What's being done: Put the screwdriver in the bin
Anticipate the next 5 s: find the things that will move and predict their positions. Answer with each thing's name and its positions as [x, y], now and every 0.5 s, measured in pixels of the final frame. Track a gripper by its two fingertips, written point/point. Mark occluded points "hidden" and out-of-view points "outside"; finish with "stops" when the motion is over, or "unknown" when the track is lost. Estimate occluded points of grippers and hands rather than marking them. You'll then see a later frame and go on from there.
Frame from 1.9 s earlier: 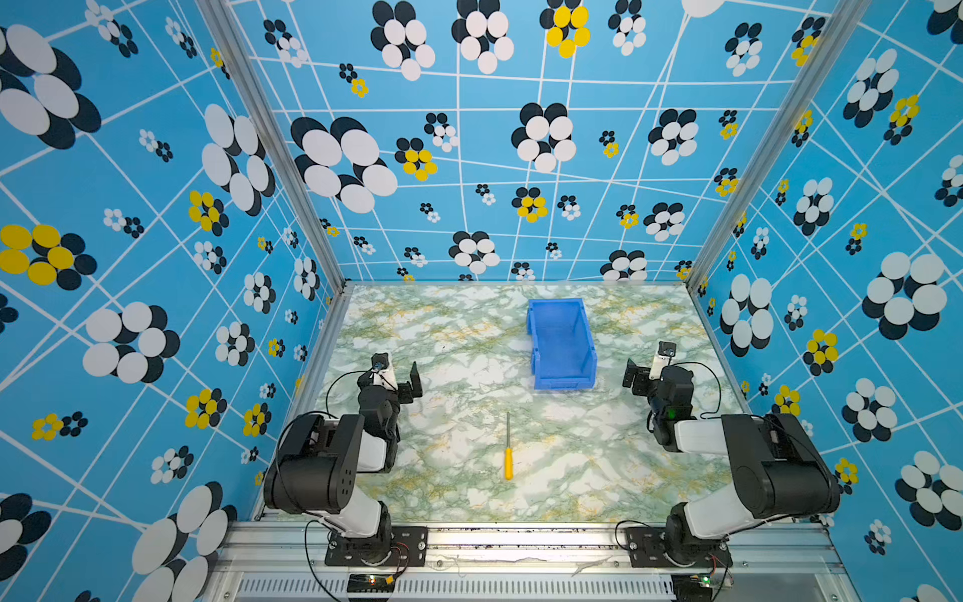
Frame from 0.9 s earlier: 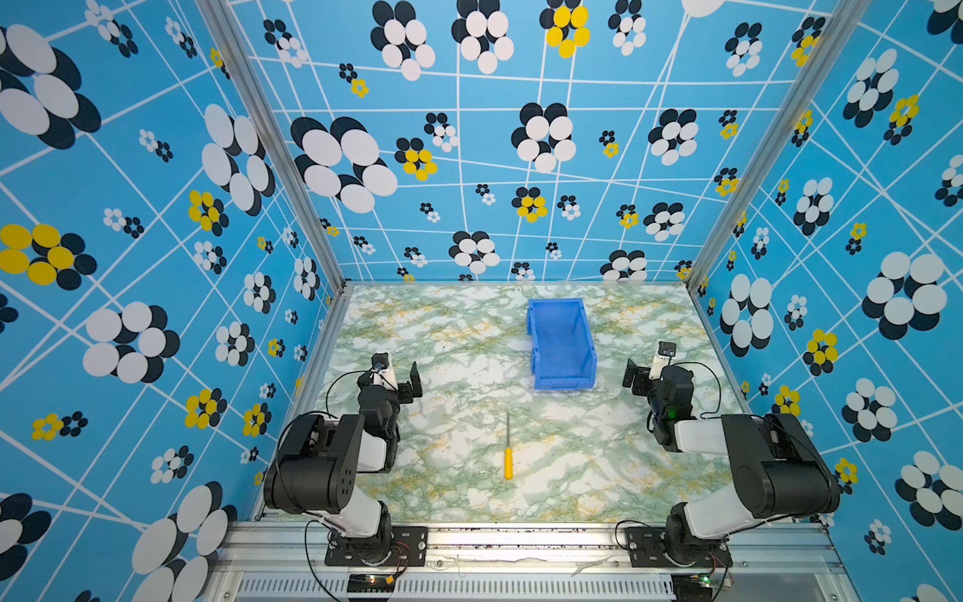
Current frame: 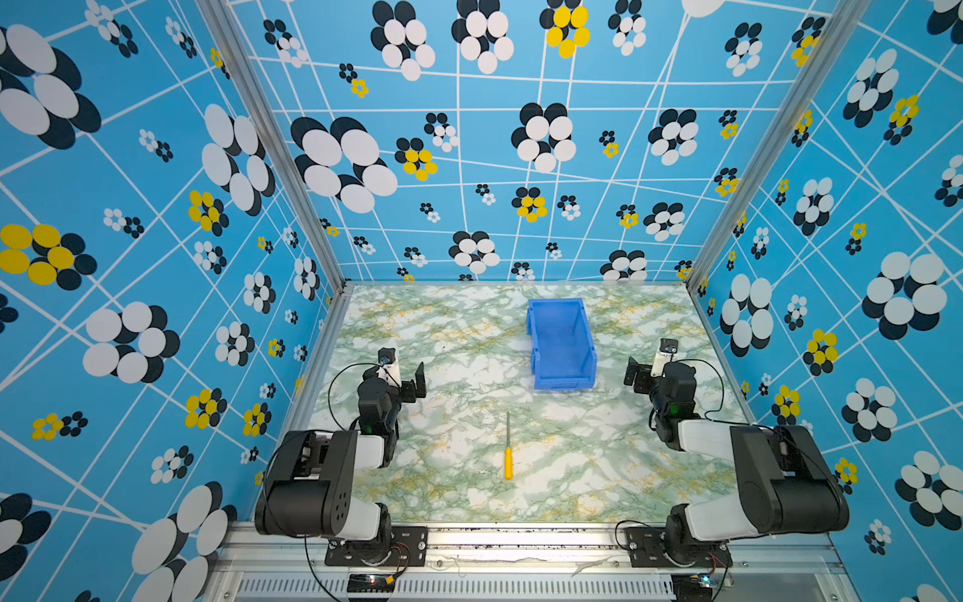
left gripper: [423, 364]/[424, 390] [429, 360]/[426, 384] [434, 361]/[428, 378] [441, 371]/[434, 381] [449, 384]/[441, 389] [453, 389]/[445, 393] [453, 390]/[445, 394] stops
right gripper: [630, 358]/[626, 382] [644, 342]/[638, 366] [604, 381]/[606, 403] [554, 428]/[558, 445] [507, 468]/[516, 476] [496, 476]/[516, 474] [495, 476]/[518, 473] [499, 472]/[516, 471] [501, 470]/[514, 470] [504, 469]/[514, 469] [512, 450]/[523, 450]

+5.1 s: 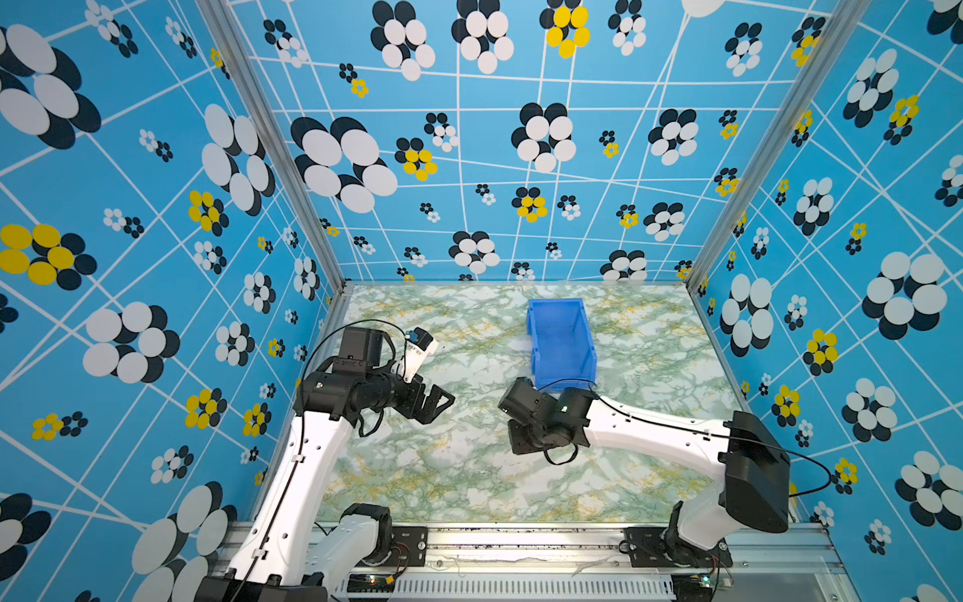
left gripper: [456, 397]/[448, 402] [459, 402]/[451, 406] [460, 404]/[453, 408] [460, 406]/[453, 411] [460, 406]/[453, 411] [461, 406]/[453, 411] [462, 403]/[454, 409] [459, 393]/[450, 403] [439, 372]/[435, 396] [412, 365]/[414, 389] [414, 360]/[417, 384]
right gripper: [515, 445]/[525, 445] [555, 367]/[566, 369] [549, 352]/[559, 352] [543, 357]/[554, 357] [541, 358]/[553, 358] [540, 354]/[557, 354] [546, 334]/[561, 336] [575, 342]/[579, 358] [602, 366]/[605, 390] [618, 366]/[617, 391] [641, 366]/[636, 391]

